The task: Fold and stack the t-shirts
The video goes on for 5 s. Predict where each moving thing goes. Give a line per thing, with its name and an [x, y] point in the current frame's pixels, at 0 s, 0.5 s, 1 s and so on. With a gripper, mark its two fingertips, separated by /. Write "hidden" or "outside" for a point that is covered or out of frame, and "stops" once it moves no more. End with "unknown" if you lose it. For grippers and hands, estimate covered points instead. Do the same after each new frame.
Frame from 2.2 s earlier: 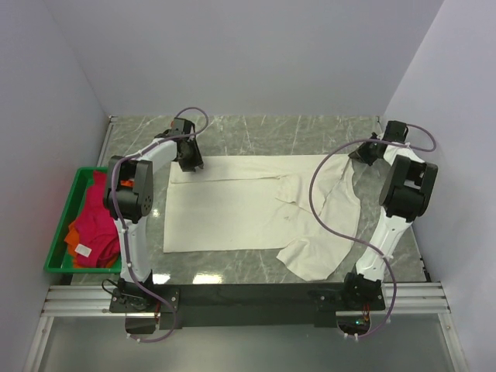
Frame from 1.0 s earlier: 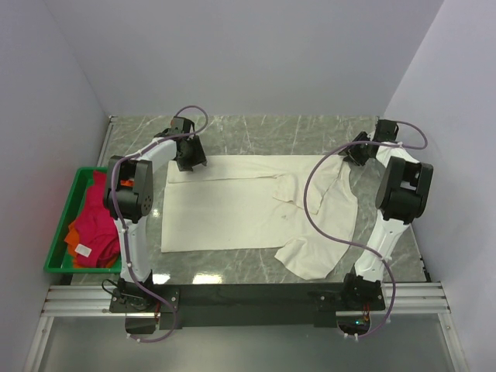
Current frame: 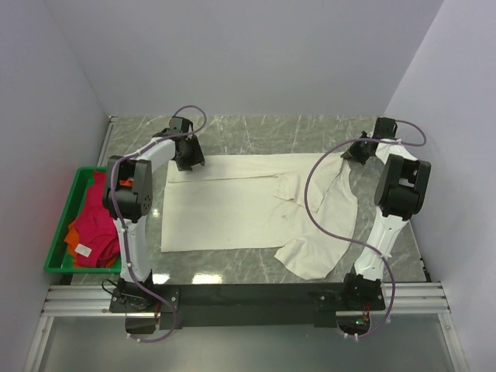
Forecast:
white t-shirt: [266, 208] [263, 208] [263, 208] [262, 206] [263, 199] stops
robot's left gripper: [191, 170]/[203, 165] [188, 169]/[205, 163] [183, 165]/[200, 158] [179, 173]/[195, 166] [184, 161]/[200, 153] [171, 155]/[192, 144] [157, 219]/[180, 209] [155, 232]/[174, 221] [162, 233]/[171, 229] [169, 230]/[170, 230] [167, 229]/[168, 229]
robot's right gripper: [343, 157]/[343, 157] [346, 157]/[350, 161] [327, 149]/[332, 154] [327, 167]/[331, 171] [334, 154]/[337, 157] [342, 146]/[350, 153] [313, 193]/[321, 197] [335, 210]/[343, 215] [343, 216]/[351, 222] [341, 227]/[349, 233] [345, 229]/[345, 229]

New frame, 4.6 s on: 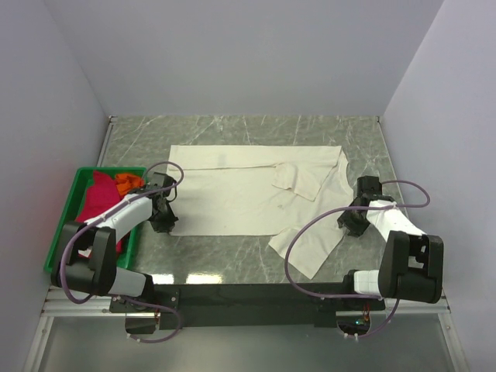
white t-shirt: [263, 198] [263, 198] [265, 191] [264, 184] [261, 178] stops
robot's left gripper: [169, 230]/[170, 230] [166, 228]/[167, 228] [165, 207]/[165, 207] [167, 203]/[168, 203] [167, 194]/[167, 194] [168, 188]/[168, 188] [168, 188]/[169, 188] [165, 190]/[170, 186] [153, 183]/[173, 169] [226, 207]/[248, 201] [265, 213]/[284, 211]
robot's right gripper: [341, 227]/[348, 233] [346, 227]/[346, 227] [347, 209]/[347, 209] [345, 191]/[345, 191] [343, 181]/[343, 181] [342, 184]/[342, 184] [340, 182]/[340, 182] [339, 179]/[340, 180] [338, 168]/[347, 175] [326, 213]/[335, 219] [320, 218]/[330, 224]

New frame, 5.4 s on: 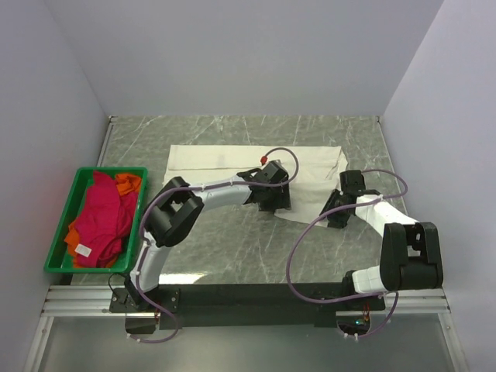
robot's left gripper: [275, 211]/[290, 209] [284, 211]/[284, 211] [282, 176]/[282, 176] [276, 173]/[278, 173] [274, 171]/[275, 170] [271, 175]/[272, 174] [266, 172]/[271, 167] [223, 165]/[239, 153] [173, 199]/[187, 188] [167, 203]/[179, 193] [168, 201]/[178, 191]
robot's right gripper: [320, 220]/[327, 224] [322, 217]/[322, 217] [319, 165]/[319, 165] [310, 154]/[310, 154] [304, 147]/[304, 147] [299, 149]/[299, 149] [301, 146]/[301, 146] [300, 144]/[309, 147] [347, 182]/[355, 191] [344, 189]/[350, 199] [351, 198]/[351, 198]

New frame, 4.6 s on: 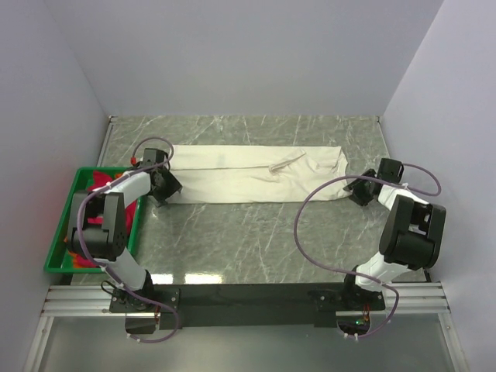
white t-shirt: [257, 174] [260, 175] [268, 178] stops
robot's left gripper: [167, 203]/[179, 192] [168, 202]/[177, 192] [167, 219]/[177, 206] [150, 191]/[171, 176] [149, 193]/[171, 180] [148, 193]/[171, 180] [148, 193]/[171, 180] [149, 193]/[171, 180] [149, 193]/[171, 181] [154, 196]/[176, 184] [177, 198]/[191, 191]
robot's right gripper: [345, 189]/[350, 196] [354, 200]/[354, 200] [365, 200]/[367, 204] [325, 163]/[335, 172] [298, 159]/[308, 169] [293, 150]/[301, 159] [298, 140]/[308, 148] [297, 160]/[306, 169] [293, 153]/[301, 162] [293, 144]/[301, 151] [285, 165]/[293, 170]

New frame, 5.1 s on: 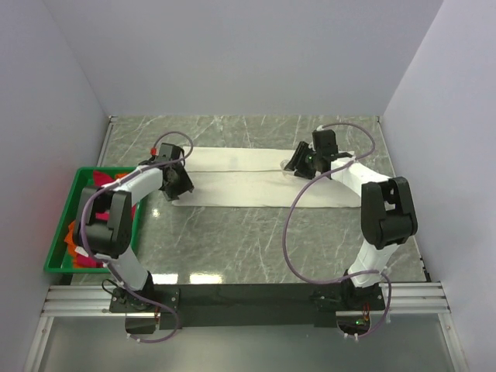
white t-shirt: [268, 178] [267, 179] [256, 189] [259, 187] [265, 184] [267, 183] [263, 186] stops
robot's left gripper: [179, 198]/[190, 191] [176, 205]/[183, 200] [163, 229]/[180, 214] [178, 224]/[198, 213] [207, 223]/[226, 211] [233, 232]/[255, 222] [180, 199]/[202, 186] [163, 202]/[184, 190] [164, 204]/[185, 193] [166, 206]/[188, 196] [166, 207]/[188, 197]
robot's right gripper: [285, 169]/[294, 173] [285, 185]/[294, 190] [313, 176]/[324, 183] [330, 193]/[338, 203] [330, 166]/[338, 175] [326, 149]/[335, 156] [247, 200]/[257, 198] [222, 249]/[229, 240] [254, 268]/[260, 259] [275, 158]/[284, 156] [271, 153]/[279, 150]

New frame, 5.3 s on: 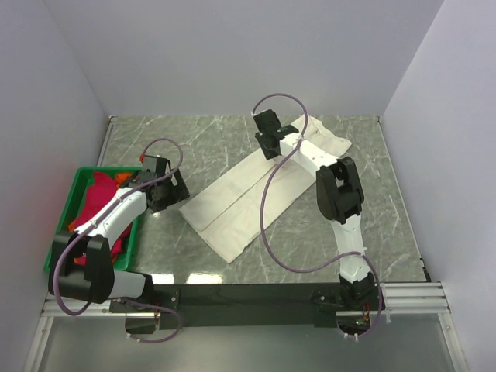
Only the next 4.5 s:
white t-shirt: [263, 186] [263, 186] [263, 186] [263, 186] [263, 186] [262, 187] [261, 188] [258, 192] [255, 196] [255, 197]
robot's left gripper: [166, 207]/[188, 197] [166, 207]/[188, 197] [166, 207]/[188, 197] [169, 211]/[192, 203] [175, 212]/[197, 208] [197, 198]/[219, 200] [219, 205]/[238, 211] [225, 216]/[242, 220] [235, 239]/[254, 238] [237, 239]/[261, 235]
robot's right gripper: [271, 155]/[277, 152] [273, 160]/[274, 160] [273, 170]/[275, 170] [266, 168]/[279, 166] [296, 172]/[307, 178] [302, 159]/[309, 164] [299, 158]/[305, 164] [297, 159]/[302, 165] [268, 155]/[274, 159] [264, 152]/[272, 156]

